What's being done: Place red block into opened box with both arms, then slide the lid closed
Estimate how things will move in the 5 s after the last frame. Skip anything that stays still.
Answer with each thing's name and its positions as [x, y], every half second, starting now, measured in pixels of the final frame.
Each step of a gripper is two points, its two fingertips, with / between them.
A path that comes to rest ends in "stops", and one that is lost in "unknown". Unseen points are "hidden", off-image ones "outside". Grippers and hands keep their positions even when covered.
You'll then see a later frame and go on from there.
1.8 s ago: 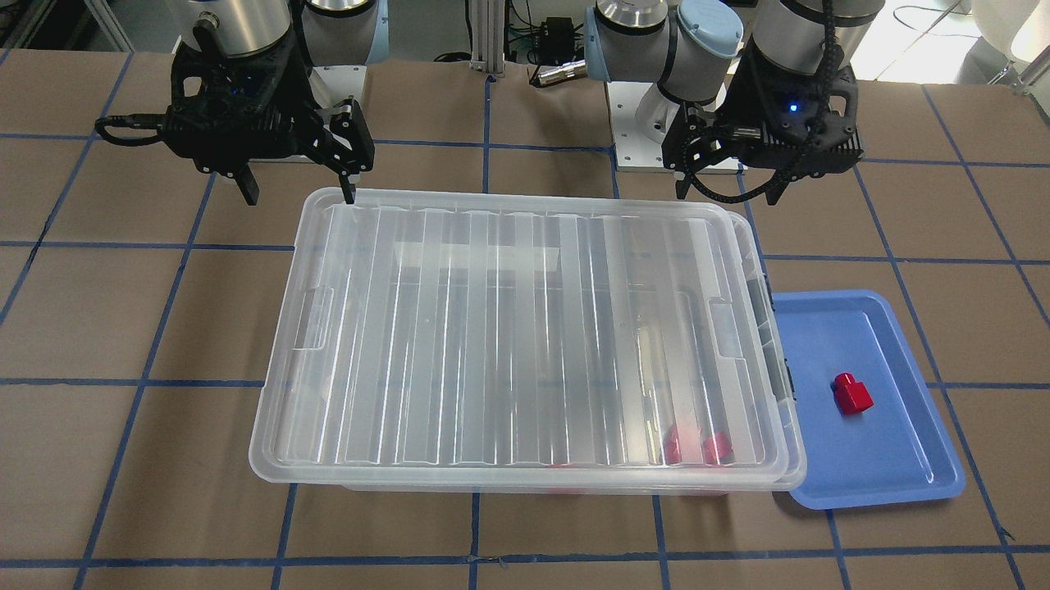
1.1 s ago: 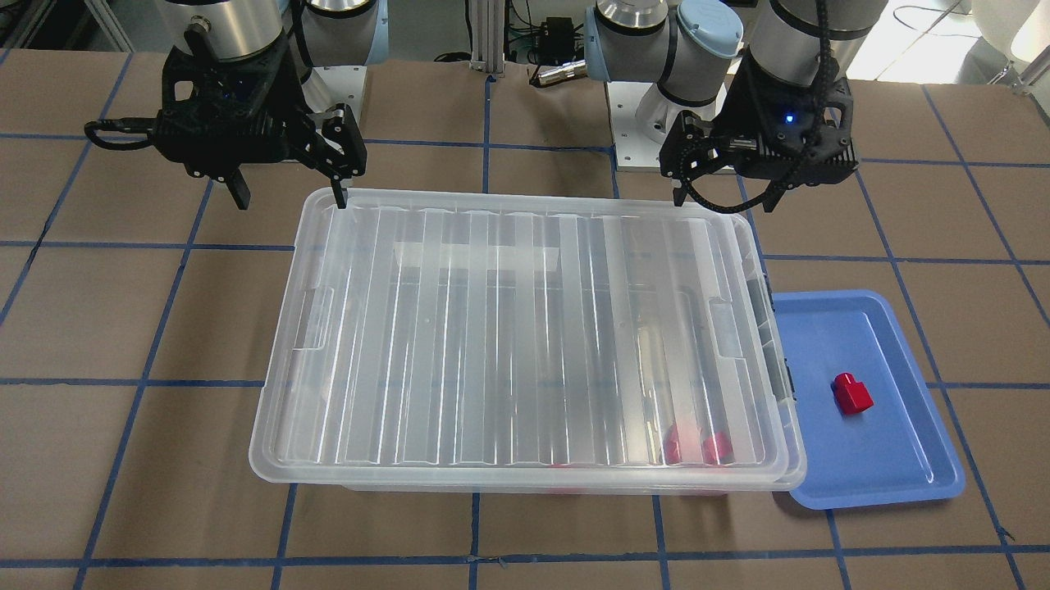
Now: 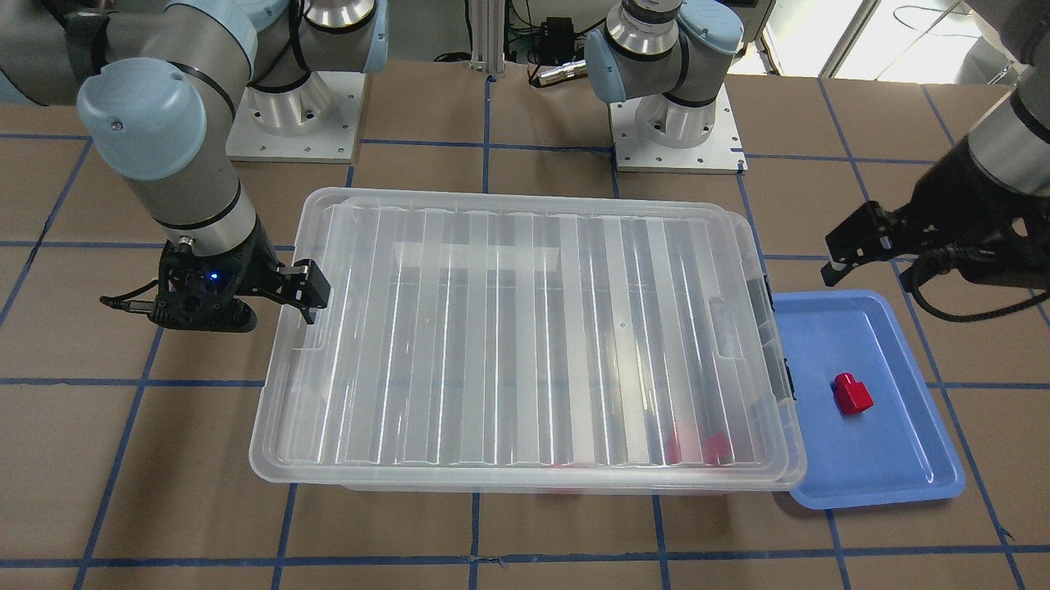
clear plastic lid: [523, 333] [497, 332] [455, 330] [385, 328] [375, 327] [367, 327] stops
red block: [851, 393] [851, 393] [851, 393] [851, 393] [851, 393] [851, 393] [861, 391] [837, 370] [808, 348] [731, 346] [675, 347]
robot's left gripper: [894, 285]/[822, 279] [914, 366]/[857, 366] [895, 393]/[846, 397] [867, 398]/[820, 402] [866, 399]/[819, 404] [864, 397]/[825, 402] [862, 397]/[843, 399] [888, 375]/[866, 375] [795, 346]/[769, 344] [699, 341]/[675, 339] [675, 342]/[653, 342]
robot's right gripper: [308, 316]/[235, 313] [281, 318]/[205, 315] [234, 320]/[154, 315] [160, 318]/[75, 310] [135, 315]/[49, 305] [141, 312]/[52, 305] [206, 237]/[118, 237] [284, 194]/[200, 189] [325, 187]/[242, 184] [321, 188]/[238, 185] [305, 190]/[221, 185]

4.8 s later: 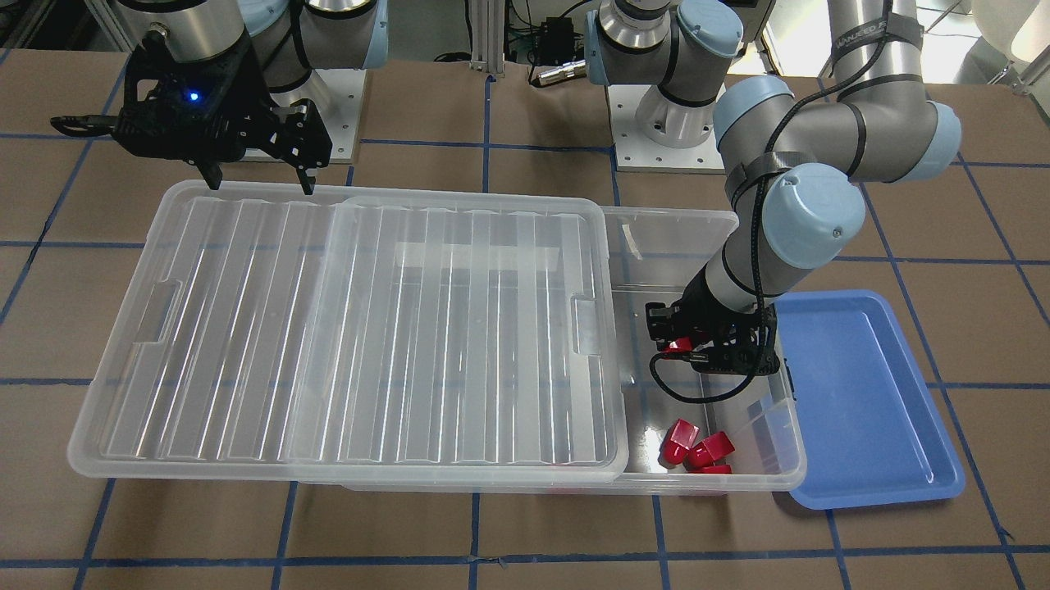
clear plastic lid: [363, 326] [363, 326] [363, 326] [363, 326] [363, 326] [364, 327] [367, 328] [428, 330] [495, 332] [533, 333] [533, 333]
red block: [678, 346] [670, 350] [662, 354] stops
robot's left gripper: [680, 344]/[658, 343] [670, 341]/[649, 341] [667, 342]/[647, 343] [680, 350]/[644, 351] [727, 315]/[659, 316] [762, 229]/[683, 227] [763, 210]/[682, 204] stops
robot's right gripper: [308, 188]/[223, 183] [305, 190]/[221, 186] [297, 195]/[212, 192] [186, 212]/[99, 210] [96, 232]/[5, 237] [94, 267]/[10, 268] [132, 283]/[56, 283] [220, 295]/[149, 291] [285, 301]/[213, 298] [280, 299]/[204, 297] [296, 206]/[207, 207]

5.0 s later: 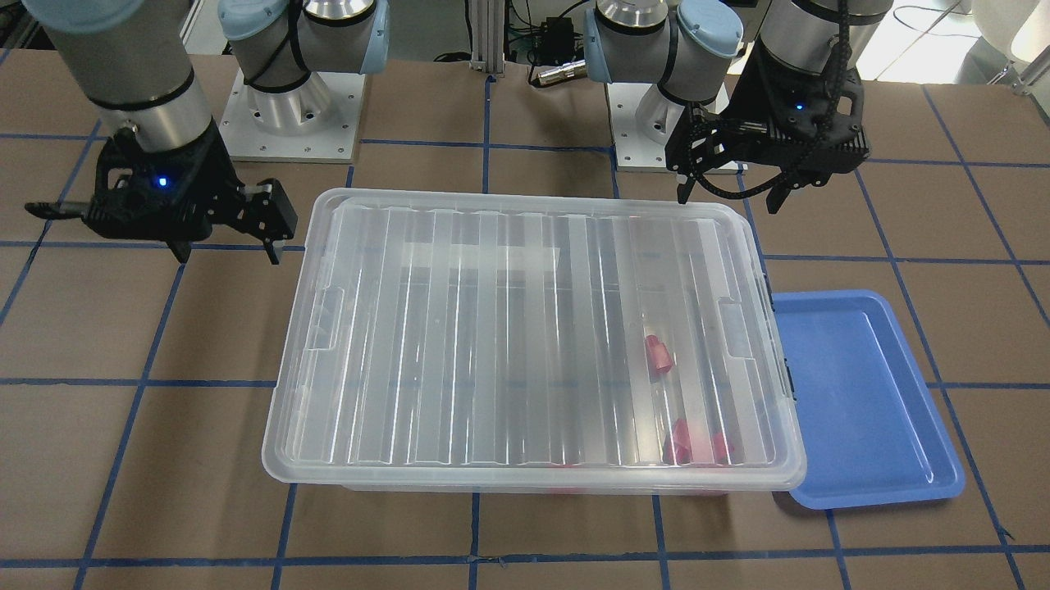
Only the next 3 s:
robot's right gripper: [293, 209]/[205, 210] [325, 193]/[240, 197] [322, 197]/[235, 197] stops

